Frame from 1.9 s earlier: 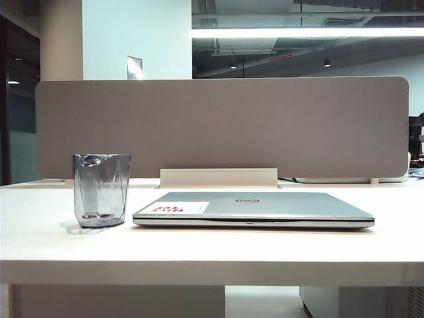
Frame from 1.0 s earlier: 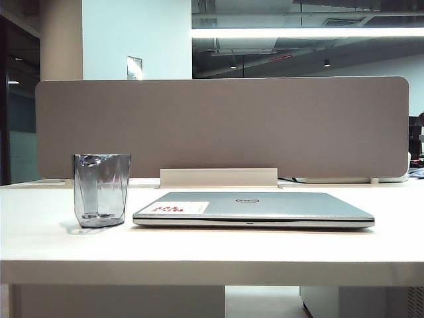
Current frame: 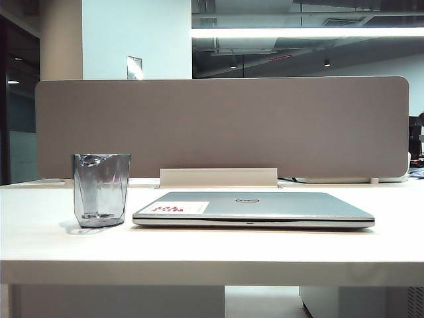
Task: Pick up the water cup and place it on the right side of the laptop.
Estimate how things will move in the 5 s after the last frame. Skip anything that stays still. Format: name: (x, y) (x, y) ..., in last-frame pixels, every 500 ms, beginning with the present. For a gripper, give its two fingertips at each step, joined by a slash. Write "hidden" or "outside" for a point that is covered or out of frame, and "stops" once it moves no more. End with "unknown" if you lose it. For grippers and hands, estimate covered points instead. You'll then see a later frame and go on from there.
clear glass cup with handle: (101, 190) (101, 190) (101, 190) (101, 190) (101, 190) (101, 190) (101, 190) (101, 190) (107, 189) (111, 188) (112, 188)
robot's right gripper: outside (352, 33)/(352, 33) (255, 81)/(256, 81) (191, 98)/(192, 98) (106, 115)/(106, 115) (50, 139)/(50, 139) (52, 161)/(52, 161) (74, 172)/(74, 172) (95, 175)/(96, 175) (125, 182)/(125, 182) (151, 177)/(151, 177)

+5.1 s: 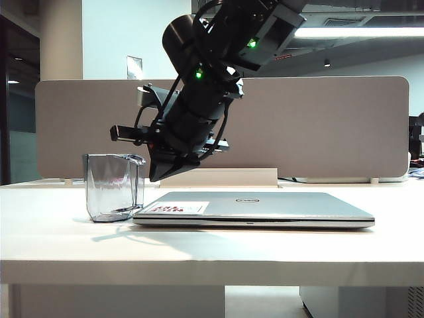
clear glass cup with handle: (112, 187) (111, 187) (107, 187) (105, 187) (108, 187) (107, 187) (103, 186) (104, 189) (76, 190) (60, 191) (56, 191)
robot's right gripper: (154, 177)/(154, 177) (139, 191)/(158, 191) (124, 178)/(143, 178) (133, 174)/(148, 175) (142, 179)/(155, 180) (136, 183)/(150, 184) (138, 183)/(145, 184) (137, 185)/(144, 186) (115, 197)/(122, 198) (72, 192)/(81, 193) (68, 189)/(77, 189)

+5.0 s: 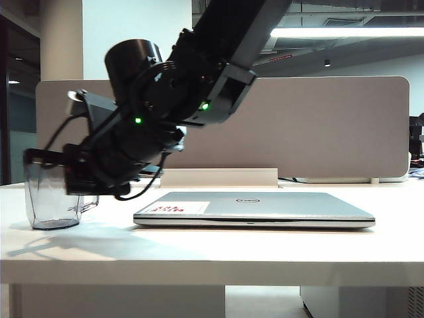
clear glass cup with handle: (56, 191) (56, 191) (56, 191) (55, 191) (55, 191) (55, 191) (56, 191) (58, 191) (61, 189) (68, 174) (85, 137)
robot's right gripper: (68, 189)/(77, 189) (94, 174)/(102, 174) (102, 170)/(124, 171) (86, 168)/(111, 169) (87, 184)/(111, 186) (87, 178)/(111, 181) (88, 187)/(110, 189) (93, 181)/(108, 183) (96, 181)/(105, 182) (100, 182)/(102, 182) (112, 137)/(114, 138)

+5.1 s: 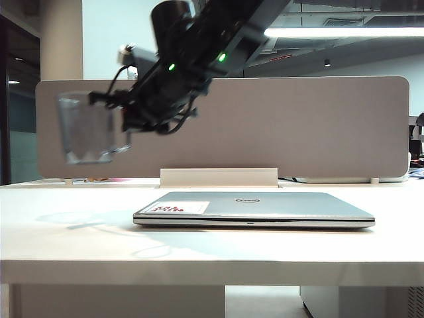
clear glass cup with handle: (89, 127) (174, 111) (254, 101) (325, 105) (375, 129) (394, 149) (404, 165) (400, 178) (396, 186) (393, 188) (390, 188)
robot's right gripper: (131, 127)/(132, 127) (208, 112)/(210, 112) (279, 99)/(280, 99) (367, 104)/(368, 104) (407, 128)/(409, 128) outside outside outside outside outside outside

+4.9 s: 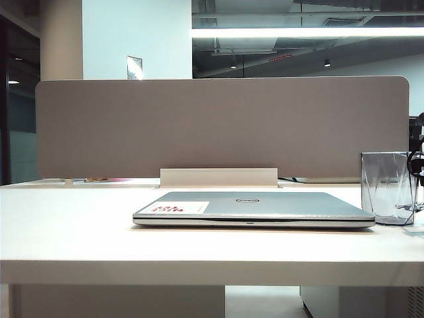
robot's right gripper: outside (423, 182)/outside (421, 173)/outside outside outside outside outside outside outside outside outside

